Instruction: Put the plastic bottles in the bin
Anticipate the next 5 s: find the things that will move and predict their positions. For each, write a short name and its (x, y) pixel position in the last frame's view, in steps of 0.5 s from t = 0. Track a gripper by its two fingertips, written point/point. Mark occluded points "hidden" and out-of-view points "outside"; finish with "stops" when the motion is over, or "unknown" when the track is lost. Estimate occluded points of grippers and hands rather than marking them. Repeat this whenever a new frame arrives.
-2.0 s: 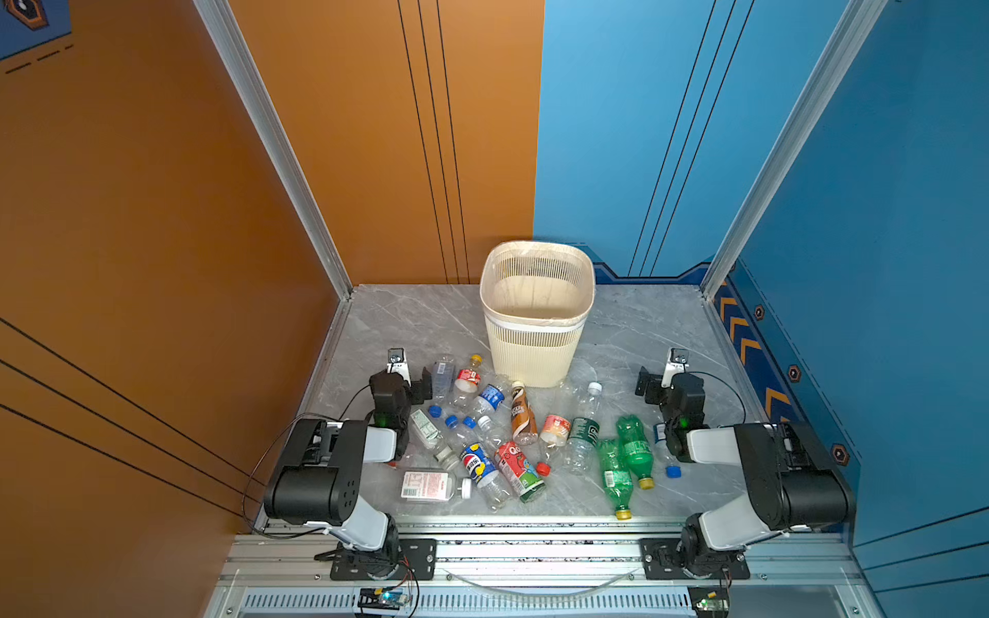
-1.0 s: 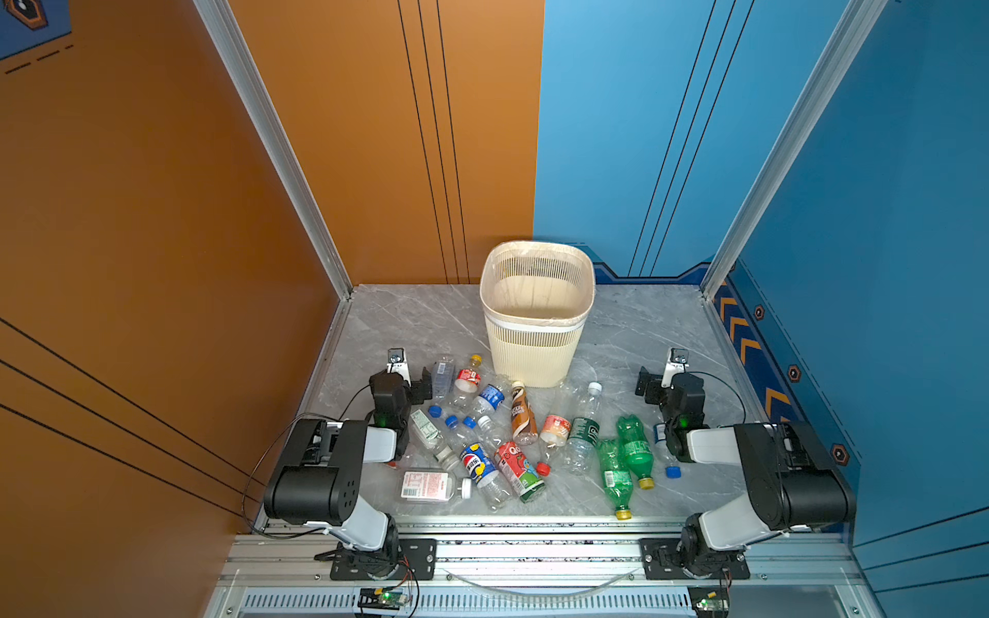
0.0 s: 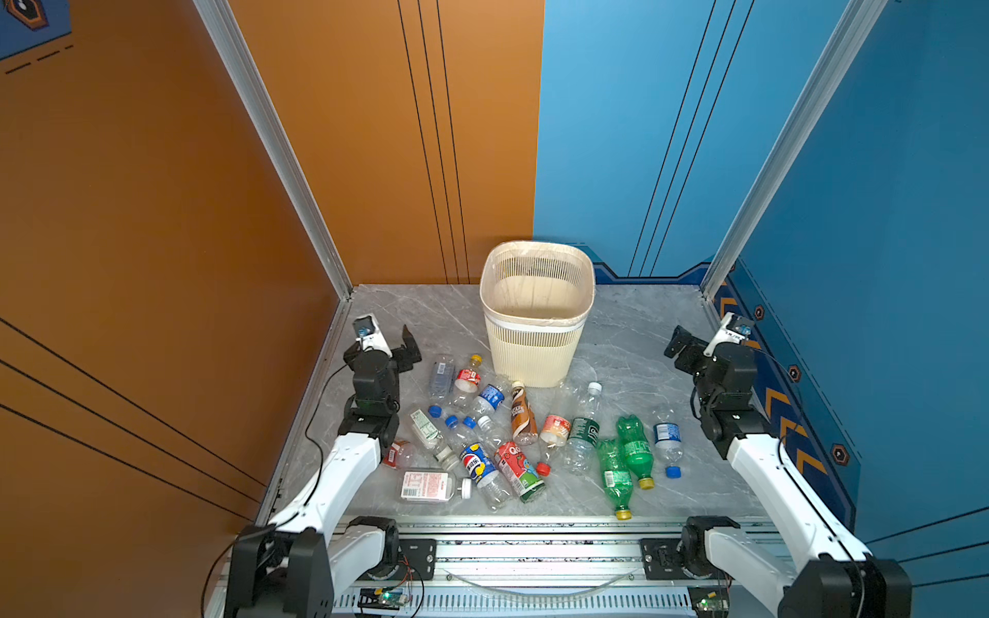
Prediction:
clear bottle with blue cap and blue-white label: (668, 442) (668, 442) (668, 442) (666, 440) (676, 414) (622, 287) (576, 269) (534, 264) hidden hidden hidden
robot's left gripper: (365, 339)/(406, 328) (356, 356)/(398, 341) (360, 380)/(400, 364) (354, 380)/(394, 363) (352, 383)/(391, 364) (352, 383)/(391, 364) (351, 383)/(390, 363) (351, 383)/(388, 363) (351, 384)/(389, 363) (362, 386)/(397, 367) (415, 375)/(447, 369)
robot's right gripper: (678, 329)/(718, 346) (664, 406)/(700, 428) (654, 431)/(691, 450) (656, 437)/(684, 453) (667, 415)/(688, 427) (612, 288)/(635, 293) (535, 246)/(556, 249) (523, 268)/(544, 269) (532, 280)/(573, 280) (607, 354)/(647, 361) (617, 354)/(656, 366)

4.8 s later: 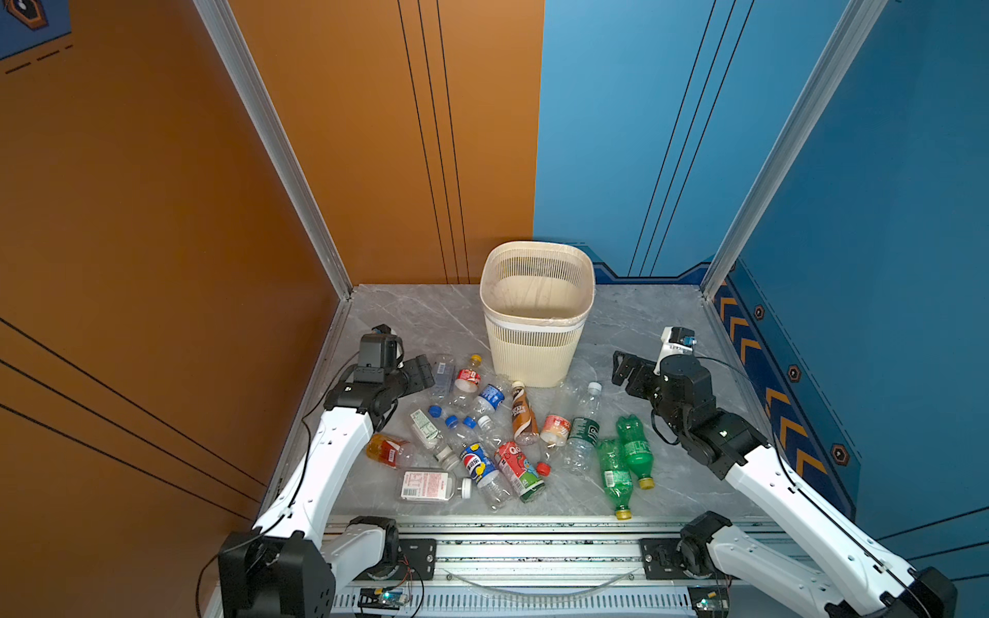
clear bottle with blue cap and transparent label: (442, 383) (442, 383) (442, 383) (437, 379) (432, 375) (430, 322) (442, 287) (472, 297) (502, 308) hidden hidden
robot's left gripper: (397, 378)/(430, 367) (420, 378)/(451, 374) (425, 378)/(456, 374) (419, 376)/(442, 370) (422, 369)/(437, 363) (410, 321)/(425, 314) (445, 241)/(462, 239) (513, 245)/(528, 246) (505, 254)/(526, 256) (482, 250)/(522, 255) (417, 358)/(457, 355)
robot's right gripper: (616, 354)/(655, 366) (627, 354)/(666, 369) (638, 355)/(674, 373) (642, 357)/(678, 376) (647, 356)/(682, 376) (649, 356)/(684, 376) (651, 358)/(684, 380) (659, 362)/(693, 384) (659, 363)/(693, 385) (650, 366)/(684, 388) (628, 380)/(664, 399)

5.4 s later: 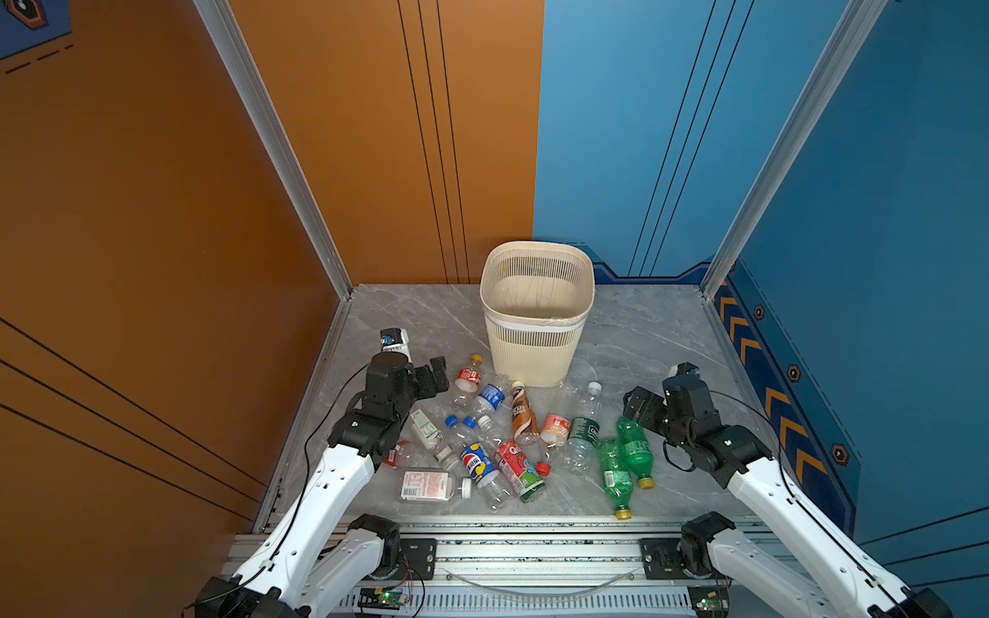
green bottle with yellow cap: (635, 450) (635, 450) (637, 450) (645, 440) (643, 378) (610, 285) (573, 256) (570, 258) hidden hidden hidden
robot's left gripper: (405, 367)/(444, 360) (405, 369)/(443, 360) (405, 370)/(442, 360) (402, 371)/(440, 360) (398, 375)/(435, 362) (392, 378)/(429, 364) (389, 383)/(425, 367) (387, 383)/(424, 367) (393, 385)/(429, 369) (420, 386)/(454, 374) (444, 386)/(478, 381)
robot's right gripper: (626, 398)/(663, 415) (628, 433)/(666, 451) (627, 441)/(663, 458) (633, 438)/(658, 451) (650, 376)/(674, 388) (591, 263)/(616, 270) (558, 249)/(583, 253) (552, 251)/(589, 257) (595, 319)/(637, 324) (615, 369)/(655, 379) (624, 367)/(664, 379)

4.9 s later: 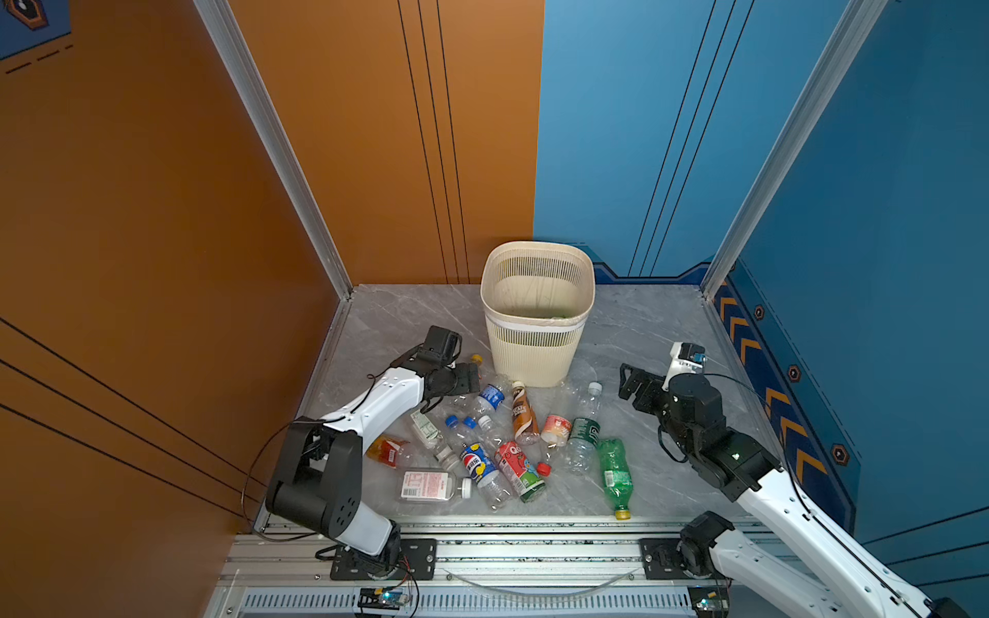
clear bottle with red label and yellow cap: (467, 382) (460, 378) (452, 374) (445, 355) (442, 313) (489, 241) (513, 264) hidden (524, 326) stops
robot's left gripper: (443, 385)/(477, 380) (448, 386)/(479, 381) (448, 382)/(469, 376) (442, 355)/(461, 346) (439, 319)/(458, 313) (488, 244)/(510, 246) (506, 267)/(526, 270) (481, 259)/(520, 264) (432, 342)/(472, 342) (415, 375)/(453, 368) (419, 374)/(456, 366)
robot's right gripper: (623, 367)/(662, 379) (634, 368)/(673, 382) (639, 369)/(677, 385) (640, 368)/(678, 385) (638, 370)/(676, 386) (641, 372)/(678, 389) (646, 373)/(684, 391) (646, 373)/(683, 392) (631, 379)/(668, 398) (609, 407)/(647, 421) (599, 457)/(639, 468)

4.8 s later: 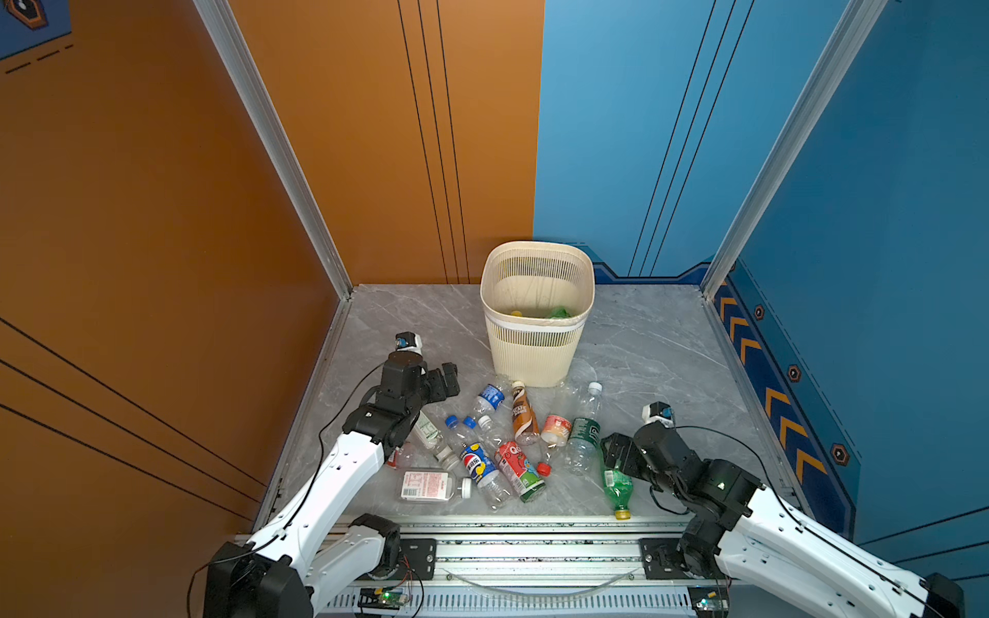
green bottle with yellow cap: (615, 476) (615, 476) (615, 475) (627, 443) (641, 426) (640, 421) (641, 421) (643, 420) (641, 381) (606, 291) (575, 262)
robot's left gripper: (417, 375)/(455, 368) (417, 374)/(455, 365) (414, 375)/(451, 365) (413, 377)/(451, 367) (412, 384)/(449, 373) (412, 391)/(448, 378) (411, 391)/(447, 377) (406, 393)/(442, 379) (403, 393)/(439, 378) (399, 394)/(435, 378) (395, 399)/(430, 381)
robot's right gripper: (602, 443)/(641, 455) (597, 460)/(636, 469) (602, 455)/(629, 462) (633, 419)/(656, 430) (647, 346)/(677, 359) (646, 412)/(683, 437) (632, 412)/(666, 436) (635, 412)/(654, 426) (646, 367)/(666, 381) (617, 267)/(639, 276) (556, 250)/(577, 255)

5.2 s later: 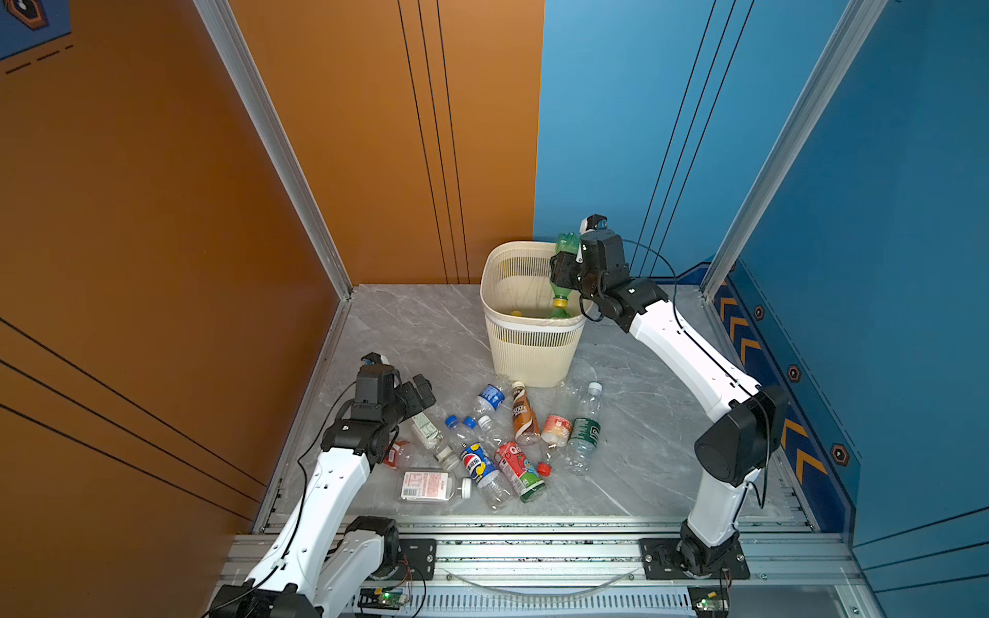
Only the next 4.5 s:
green bottle with yellow cap: (564, 267) (535, 318) stops
clear bottle with white label: (433, 437) (433, 437) (433, 437) (433, 437) (434, 432) (436, 424) (435, 399) (433, 341) (458, 268) (538, 255)
robot's left gripper: (394, 402)/(429, 384) (392, 410)/(427, 391) (399, 422)/(431, 403) (408, 429)/(437, 410) (420, 426)/(444, 409) (428, 417)/(445, 405) (422, 402)/(438, 389) (405, 325)/(418, 312) (436, 250)/(449, 237) (525, 241)/(539, 231)
robot's right gripper: (554, 259)/(575, 263) (561, 261)/(601, 268) (622, 329)/(661, 343) (636, 333)/(674, 350) (639, 335)/(677, 353) (643, 339)/(681, 357) (643, 340)/(680, 359) stops

